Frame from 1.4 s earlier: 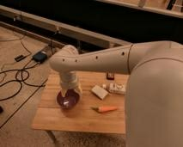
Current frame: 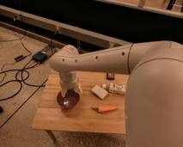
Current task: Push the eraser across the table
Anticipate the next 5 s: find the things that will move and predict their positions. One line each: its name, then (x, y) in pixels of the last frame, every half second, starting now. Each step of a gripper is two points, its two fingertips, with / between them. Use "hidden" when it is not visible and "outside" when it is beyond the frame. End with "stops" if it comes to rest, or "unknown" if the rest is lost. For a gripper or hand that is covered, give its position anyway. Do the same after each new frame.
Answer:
robot's right gripper: (64, 97)/(82, 95) (64, 97)/(82, 95) (64, 97)/(82, 95) (64, 97)/(82, 95) (64, 97)/(82, 95) (68, 91)/(85, 89) (76, 84)/(92, 83) (85, 79)/(100, 78) (93, 77)/(107, 75) (99, 73)/(112, 72) (103, 71)/(116, 70)

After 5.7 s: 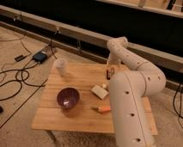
black eraser with orange label: (110, 73) (110, 73) (110, 73) (110, 73) (110, 73) (110, 73) (108, 74) (105, 74) (101, 74) (97, 74) (95, 75)
robot's right gripper: (106, 70)/(119, 70) (106, 70)/(119, 70) (110, 71)/(122, 70) (112, 70)/(124, 70) (114, 71)/(126, 71) (115, 73)/(127, 73) (110, 75)/(122, 73) (107, 76)/(119, 74) (103, 77)/(115, 74) (100, 76)/(111, 73) (97, 78)/(108, 74)

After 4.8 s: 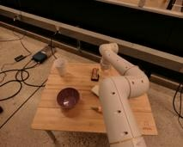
black eraser with orange label: (95, 74) (93, 75) (94, 75) (94, 75) (94, 75) (94, 75) (94, 75) (92, 75) (89, 76) (86, 76) (82, 78)
robot's right gripper: (99, 77)/(109, 73) (96, 79)/(107, 75) (95, 79)/(106, 75) (98, 75)/(109, 72) (103, 72)/(107, 71) (104, 71)/(105, 71) (102, 72)/(103, 72) (100, 74)/(101, 73) (98, 75)/(98, 75) (93, 76)/(94, 75) (90, 77)/(90, 77)

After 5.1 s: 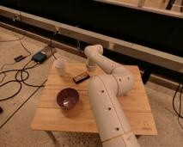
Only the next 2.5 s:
black eraser with orange label: (81, 78) (79, 79) (76, 80) (71, 81) (66, 81) (66, 82)
robot's right gripper: (89, 77)/(90, 77) (85, 80)/(86, 79) (83, 83)/(84, 82) (78, 84)/(79, 84) (73, 83)/(73, 83) (71, 84)/(71, 83)

